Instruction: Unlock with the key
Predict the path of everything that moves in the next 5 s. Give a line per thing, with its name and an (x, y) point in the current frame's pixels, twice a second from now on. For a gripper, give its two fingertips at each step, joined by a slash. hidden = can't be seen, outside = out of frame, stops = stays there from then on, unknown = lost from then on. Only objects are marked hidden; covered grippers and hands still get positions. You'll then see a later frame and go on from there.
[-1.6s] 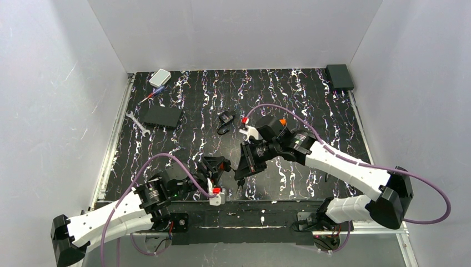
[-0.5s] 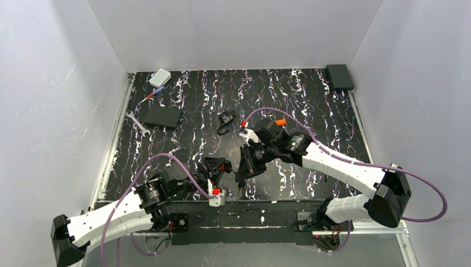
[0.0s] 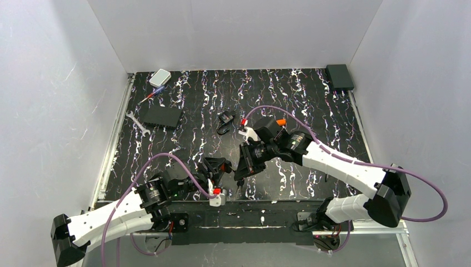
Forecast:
black-headed keys on a ring: (240, 181) (239, 181) (239, 182) (241, 184) (242, 185) (238, 180) (233, 178) stops

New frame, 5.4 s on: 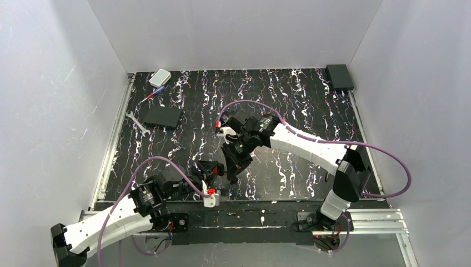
robot's right gripper: (228, 178)/(229, 177) (228, 175)/(229, 175) (228, 174)/(229, 174) (226, 174)/(227, 173) (222, 173)/(231, 165) (225, 169)/(233, 162) (220, 165)/(226, 157) (230, 170)/(237, 164) (230, 175)/(236, 170) (234, 177)/(235, 177) (233, 176)/(233, 176)

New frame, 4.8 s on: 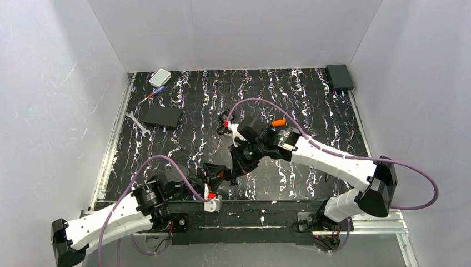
robot's left gripper: (227, 169)/(227, 176) (227, 171)/(226, 179) (225, 170)/(225, 178) (223, 167)/(223, 175) (222, 165)/(222, 173) (228, 166)/(227, 174) (229, 167)/(228, 174) (229, 166)/(228, 174) (226, 166)/(226, 173) (225, 165)/(225, 173) (224, 153)/(227, 175)
robot's right gripper: (233, 176)/(233, 176) (232, 177)/(232, 177) (230, 176)/(230, 176) (228, 173)/(228, 173) (228, 170)/(228, 170) (222, 160)/(232, 155) (226, 164)/(235, 155) (222, 176)/(231, 167) (220, 173)/(226, 169) (219, 172)/(224, 168) (224, 167)/(229, 163)

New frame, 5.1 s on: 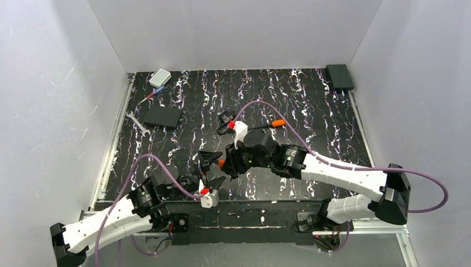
orange and black padlock: (222, 162) (246, 140) (253, 136) (255, 133) (253, 133) (251, 135) (249, 138) (245, 141) (244, 139) (246, 136) (258, 136)
black-headed keys on a ring: (233, 174) (254, 156) (262, 152) (268, 152) (267, 151) (261, 151) (259, 153) (255, 157) (258, 157) (264, 150) (275, 149)
robot's left gripper: (224, 154)/(227, 175) (222, 146)/(230, 170) (212, 117)/(226, 131) (228, 131)/(236, 134) (236, 132)/(241, 125) (242, 131)/(247, 124) (249, 125)/(249, 125) (249, 123)/(249, 123) (248, 128)/(248, 128) (241, 128)/(248, 153) (204, 101)/(226, 122)
robot's right gripper: (222, 168)/(227, 164) (245, 146)/(251, 144) (259, 138)/(264, 135) (255, 137)/(260, 132) (254, 138)/(258, 133) (251, 139)/(255, 133) (249, 141)/(253, 135) (248, 141)/(251, 137) (243, 144)/(245, 140) (246, 137)/(247, 134) (257, 128)/(260, 126)

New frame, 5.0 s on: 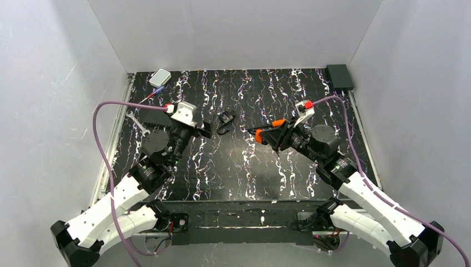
orange and black padlock: (258, 136) (255, 141) (252, 143) (249, 145) (241, 146) (232, 141) stops
black-headed keys on a ring: (275, 149) (267, 150) (261, 153) (255, 154) (251, 153) (245, 149) (243, 147) stops
robot's left gripper: (188, 99)/(213, 110) (183, 105)/(207, 114) stops
robot's right gripper: (261, 132)/(265, 131) (255, 137)/(259, 137) (254, 135)/(259, 135) (247, 142)/(252, 141) (240, 143)/(244, 143) (231, 136)/(235, 137) (235, 133)/(247, 134) (244, 107)/(261, 103) (264, 121)/(280, 120) (272, 131)/(288, 133) unknown

